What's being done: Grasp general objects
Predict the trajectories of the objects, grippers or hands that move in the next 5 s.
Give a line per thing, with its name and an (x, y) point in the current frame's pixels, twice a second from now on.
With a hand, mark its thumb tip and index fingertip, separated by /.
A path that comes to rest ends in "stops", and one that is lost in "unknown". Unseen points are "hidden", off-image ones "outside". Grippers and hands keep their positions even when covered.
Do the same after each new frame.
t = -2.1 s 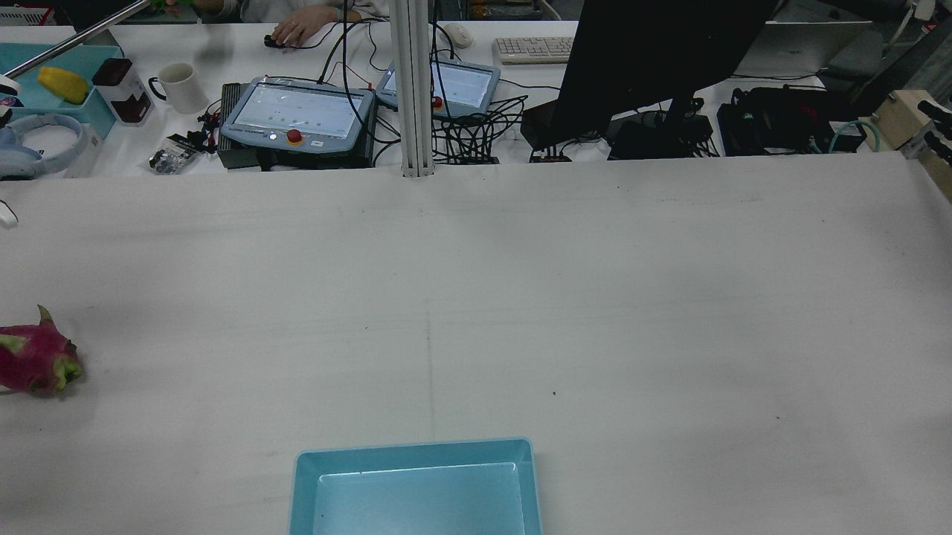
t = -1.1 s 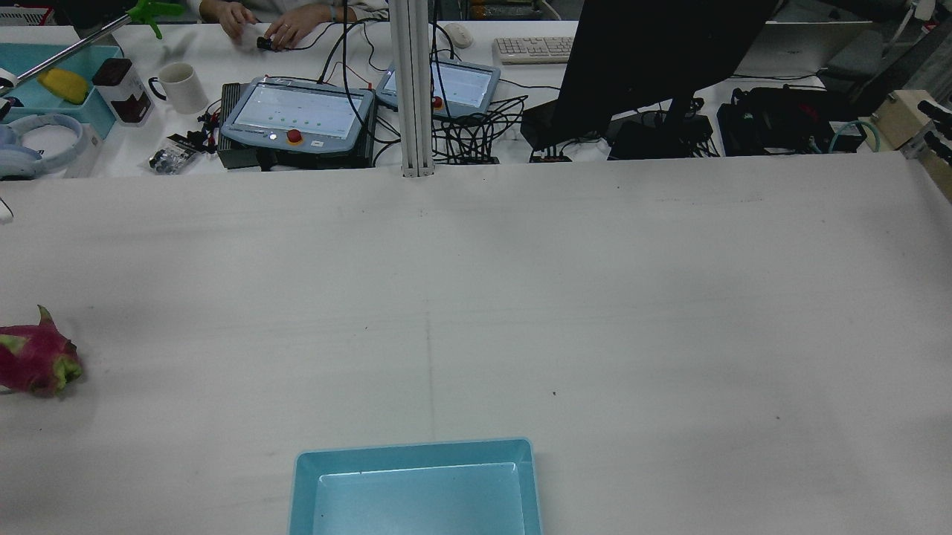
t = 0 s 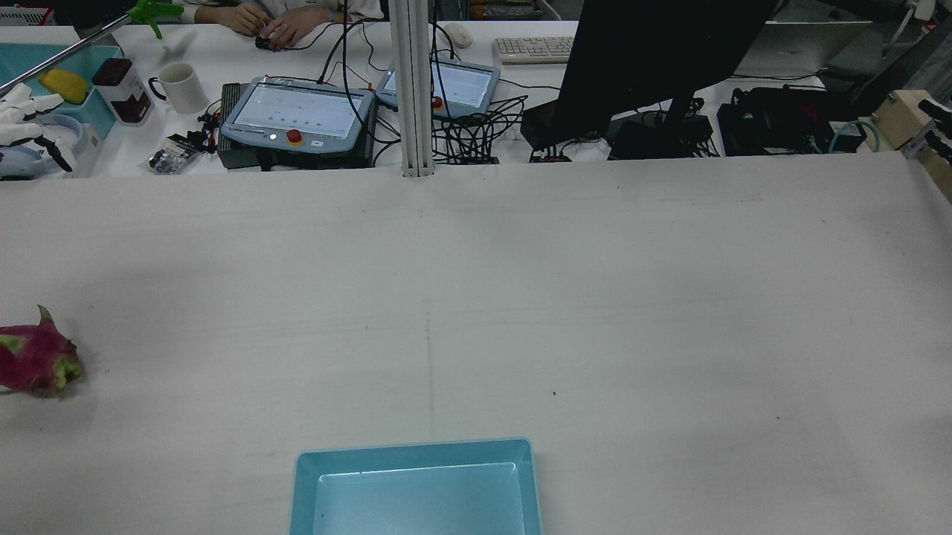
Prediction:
white five-fingered robot hand: (0, 186)/(68, 169) (2, 222)/(68, 217) (1, 272)/(60, 268) (1, 300)/(63, 284) (0, 328)/(67, 300) (0, 354)/(70, 315) (0, 360)/(70, 320) (0, 364)/(73, 322) (0, 370)/(71, 325) (0, 385)/(61, 332) (0, 392)/(61, 332)

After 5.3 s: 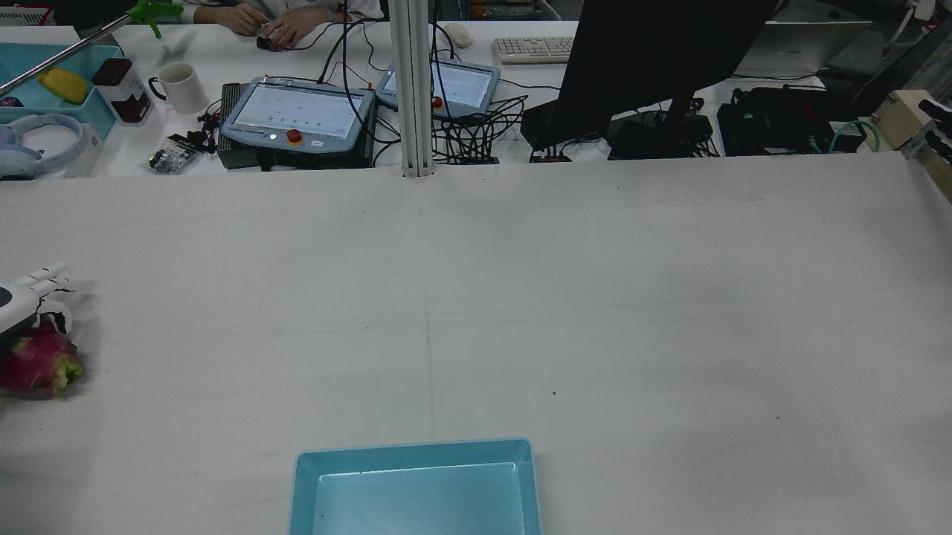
pink dragon fruit: (34, 361) (36, 361) (34, 359) (35, 359) (35, 360) (35, 361) (36, 362) (38, 365) (42, 366) (30, 348) (9, 322)
white five-fingered robot hand: (0, 395)/(61, 333) (0, 401)/(54, 330) (0, 393)/(52, 326) (0, 388)/(49, 321) (0, 386)/(45, 321) (0, 386)/(47, 323) (0, 385)/(50, 327) (0, 390)/(57, 331) (0, 392)/(65, 338) (0, 379)/(58, 328) (0, 357)/(39, 302)

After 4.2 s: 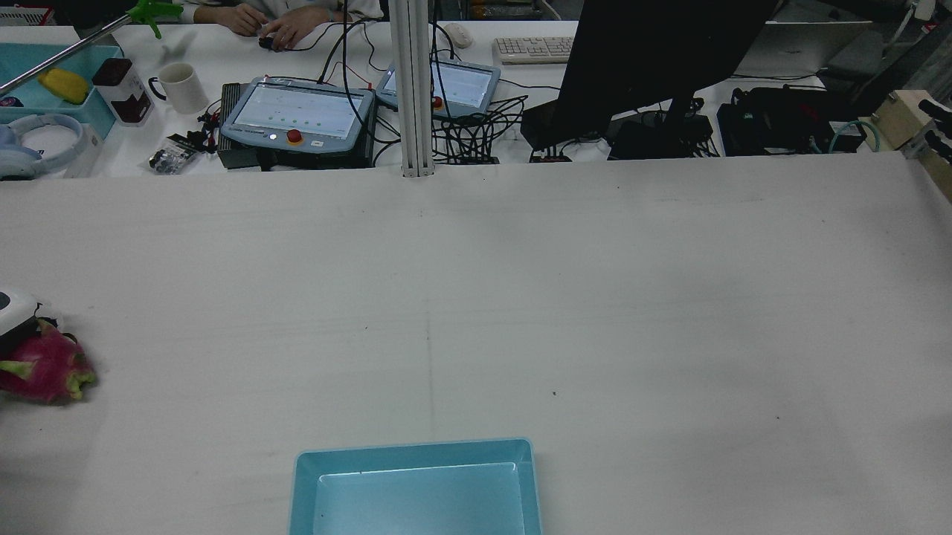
pink dragon fruit: (43, 364) (19, 335) hidden hidden hidden (117, 220) (299, 298) (376, 348) (411, 367) (457, 425) (507, 496)
white five-fingered robot hand: (0, 392)/(70, 343) (0, 367)/(48, 314) outside outside outside (64, 292)/(175, 183) (217, 352)/(346, 258) (287, 399)/(416, 303) (321, 423)/(448, 320) (368, 466)/(482, 338) (421, 516)/(517, 357)

